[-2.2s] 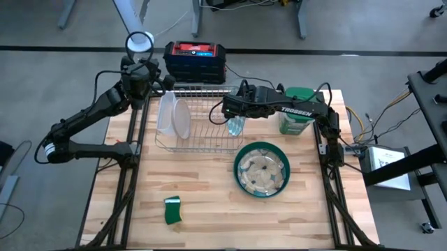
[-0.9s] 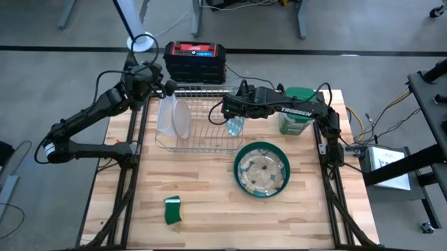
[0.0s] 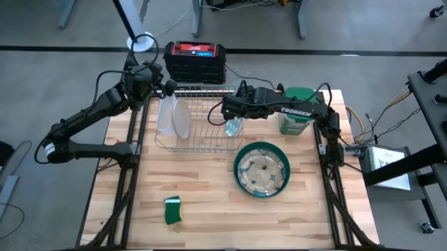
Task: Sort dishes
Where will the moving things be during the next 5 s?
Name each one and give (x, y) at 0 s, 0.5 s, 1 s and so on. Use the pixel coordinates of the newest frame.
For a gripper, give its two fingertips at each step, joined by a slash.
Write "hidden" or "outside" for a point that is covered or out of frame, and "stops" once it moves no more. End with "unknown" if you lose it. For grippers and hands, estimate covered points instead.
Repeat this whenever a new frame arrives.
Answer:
robot's left gripper: (160, 65)/(160, 65) (160, 65)/(160, 65) (160, 65)/(160, 65) (160, 66)/(160, 66) (158, 65)/(158, 65) (173, 84)/(173, 84) (180, 123)/(180, 123) (195, 143)/(195, 143) (201, 150)/(201, 150) (221, 164)/(221, 164) (236, 171)/(236, 171)
robot's right gripper: (242, 109)/(245, 109) (240, 109)/(246, 108) (240, 113)/(248, 112) (240, 117)/(249, 116) (247, 122)/(257, 120) (253, 132)/(262, 126) (271, 151)/(277, 144) (269, 161)/(272, 154) (275, 164)/(277, 157) (280, 160)/(283, 153) (277, 163)/(279, 155)

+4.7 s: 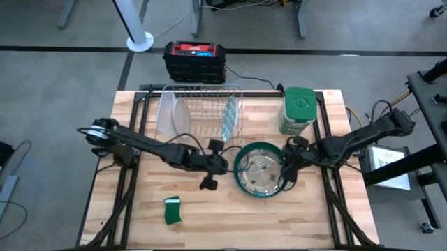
gray patterned plate: (261, 172) (261, 172) (261, 172) (261, 172) (258, 173) (265, 168) (269, 161) (260, 159) (238, 143) (220, 122) (213, 111)
robot's left gripper: (227, 165)/(227, 165) (241, 173)/(241, 173) (241, 177)/(241, 177) (244, 178)/(244, 178) (245, 177)/(245, 177) (247, 174)/(247, 175) (243, 178)/(243, 178) (223, 168)/(223, 168) (192, 128)/(192, 128) (149, 93)/(149, 93) (129, 59)/(129, 59)
robot's right gripper: (279, 163)/(282, 156) (277, 161)/(280, 154) (275, 164)/(277, 158) (274, 164)/(277, 162) (272, 163)/(273, 162) (279, 155)/(279, 155) (284, 146)/(284, 146) (278, 146)/(278, 146) (261, 137)/(261, 137) (240, 124)/(240, 124) (222, 109)/(222, 109)

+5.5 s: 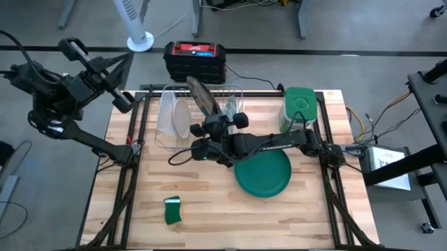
gray patterned plate: (205, 100) (211, 97) (218, 97) (220, 99) (217, 100) (219, 102) (219, 102) (219, 101) (219, 101) (217, 101) (215, 103)
translucent plastic container: (167, 114) (167, 114) (167, 114) (167, 114) (167, 114) (167, 114) (167, 114) (167, 114) (167, 114) (165, 119) (163, 123)
robot's left gripper: (131, 55)/(131, 55) (137, 53)/(137, 53) (146, 46)/(146, 46) (164, 50)/(164, 50) (158, 47)/(158, 47) (158, 48)/(158, 48) (160, 51)/(160, 51) (161, 51)/(161, 51) (163, 53)/(163, 53) (163, 54)/(163, 54) (168, 58)/(168, 58)
robot's right gripper: (217, 103)/(217, 103) (221, 94)/(221, 94) (237, 99)/(237, 99) (235, 98)/(235, 98) (231, 100)/(231, 100) (231, 103)/(231, 103) (232, 102)/(232, 102) (231, 102)/(231, 102) (230, 104)/(230, 104) (228, 105)/(228, 105) (227, 106)/(227, 106)

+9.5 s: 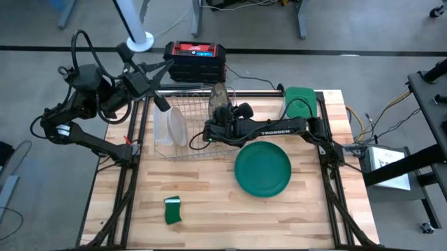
gray patterned plate: (219, 105) (218, 105) (217, 106) (216, 107) (214, 108) (213, 109) (203, 112) (194, 116) stops
robot's right gripper: (222, 108)/(229, 104) (221, 109)/(228, 104) (219, 110)/(226, 105) (218, 113)/(225, 107) (217, 117)/(223, 110) (215, 121)/(221, 114) (214, 123)/(221, 116) (209, 125)/(215, 117) (191, 128)/(194, 119) (192, 129)/(196, 119) (195, 129)/(198, 120)

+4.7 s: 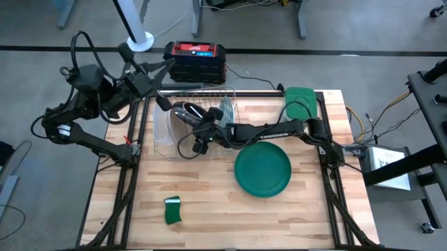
gray patterned plate: (194, 116) (195, 116) (195, 116) (193, 115) (192, 114) (198, 110) (203, 107) (206, 109) (209, 112) stops
robot's left gripper: (175, 60)/(175, 60) (183, 61)/(183, 61) (184, 59)/(184, 59) (184, 59)/(184, 59) (184, 59)/(184, 59) (178, 56)/(178, 56) (172, 55)/(172, 55) (172, 56)/(172, 56) (173, 57)/(173, 57) (173, 58)/(173, 58) (177, 60)/(177, 60)
robot's right gripper: (193, 129)/(197, 120) (194, 128)/(198, 120) (196, 122)/(199, 116) (196, 114)/(196, 113) (197, 110)/(198, 109) (207, 102)/(207, 101) (216, 109)/(216, 109) (217, 113)/(218, 113) (220, 117)/(220, 117) stops

